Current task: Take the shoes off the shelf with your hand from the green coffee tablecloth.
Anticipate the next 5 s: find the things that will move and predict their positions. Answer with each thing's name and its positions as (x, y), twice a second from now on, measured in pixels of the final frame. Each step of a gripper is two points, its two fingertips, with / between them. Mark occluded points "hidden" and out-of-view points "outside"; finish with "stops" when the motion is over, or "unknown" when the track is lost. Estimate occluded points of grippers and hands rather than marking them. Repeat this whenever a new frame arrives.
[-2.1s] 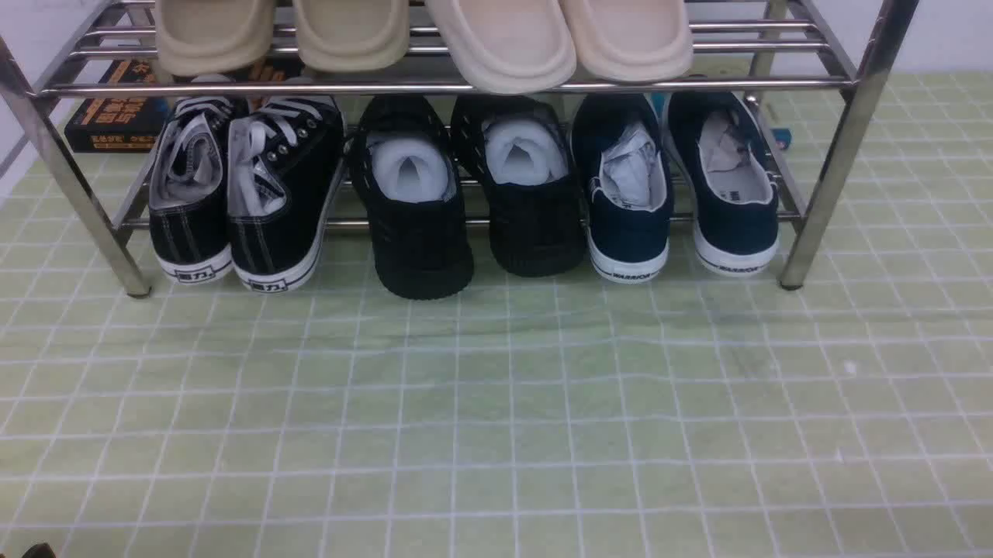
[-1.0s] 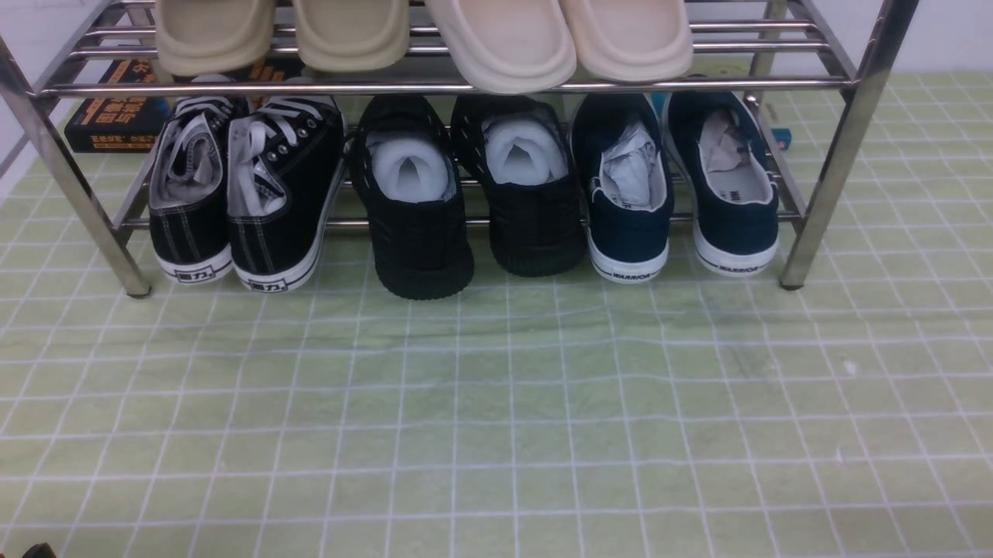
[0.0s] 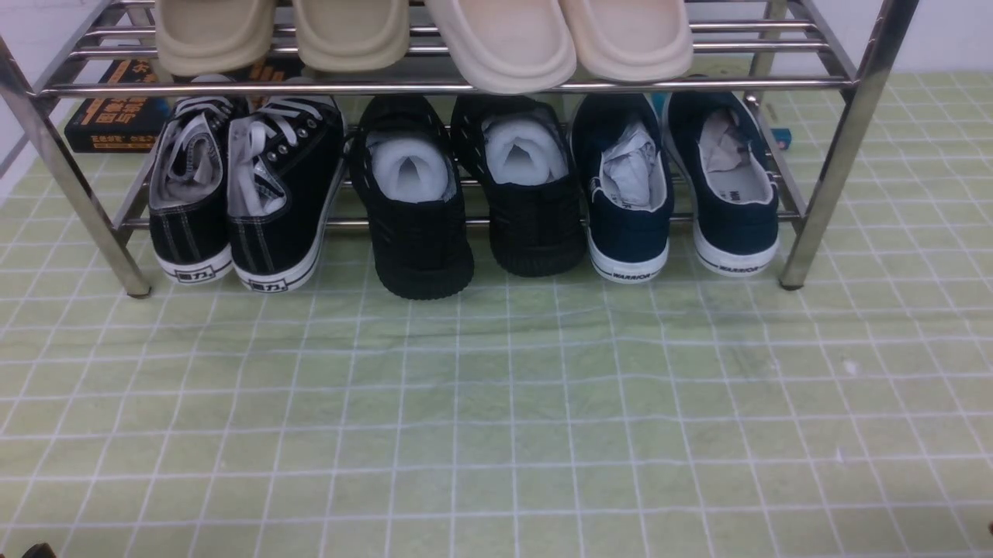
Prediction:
navy slip-on shoe: (723, 180) (723, 180) (723, 180) (723, 180) (723, 180) (723, 180) (727, 180) (783, 214) (873, 271) (743, 422) (676, 447)
robot's right gripper: outside outside (960, 372)/(960, 372) (784, 242)/(786, 242) (727, 181)/(734, 180) (688, 186)/(723, 181) (689, 198)/(717, 191) (755, 161)/(760, 160) (854, 209)/(860, 208) (741, 447)/(747, 445) (617, 425)/(623, 423)

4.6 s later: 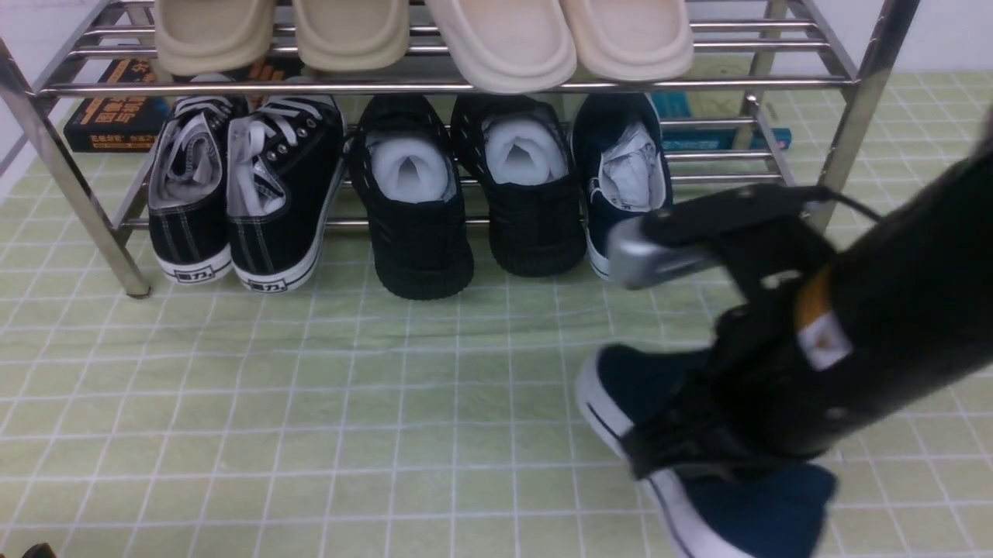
navy slip-on shoe: (706, 457) (668, 445) (631, 432) (598, 424) (585, 435) stops
navy slip-on shoe: (624, 184) (624, 184) (624, 184) (624, 184) (624, 184) (624, 184) (624, 184) (624, 184) (624, 184) (676, 186) (747, 205)
robot's right gripper: (694, 456)/(701, 453) (605, 429)/(611, 427) (578, 429)/(585, 427) (566, 423)/(573, 420) (534, 485)/(556, 478) (553, 366)/(607, 337) (647, 199)/(649, 198) (575, 187)/(618, 181) (583, 197)/(624, 186) (598, 211)/(614, 206) (725, 181)/(733, 179)

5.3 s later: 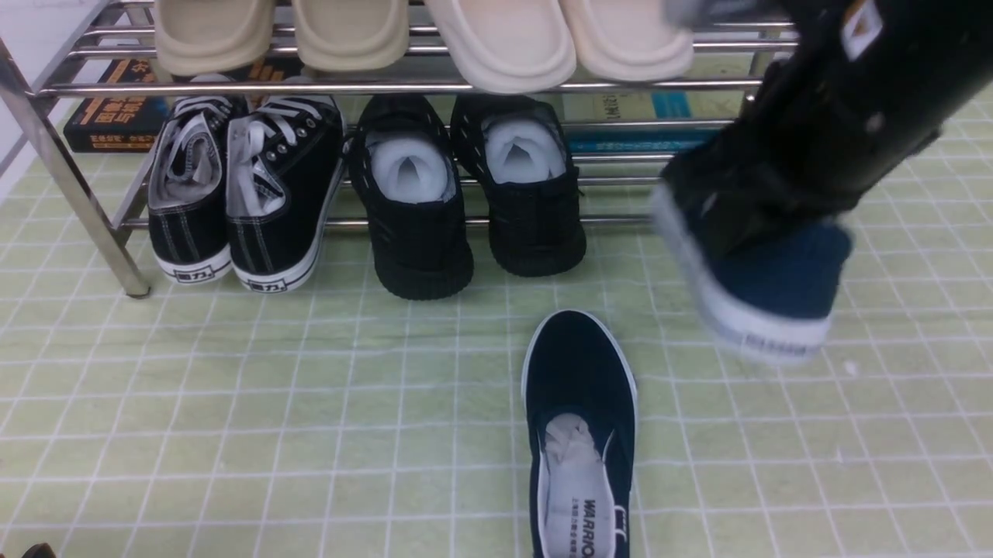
navy slip-on shoe: (752, 253) (535, 398) (444, 441) (460, 419) (475, 418) stops
robot's right gripper: (714, 240)/(723, 238) (470, 498)/(480, 492) (394, 479)/(403, 475) (426, 432)/(435, 429) (434, 475)/(447, 471) (436, 395)/(505, 363) (848, 66)/(848, 66) (926, 376)/(926, 376) (844, 484)/(845, 483) (846, 494)/(848, 491) outside

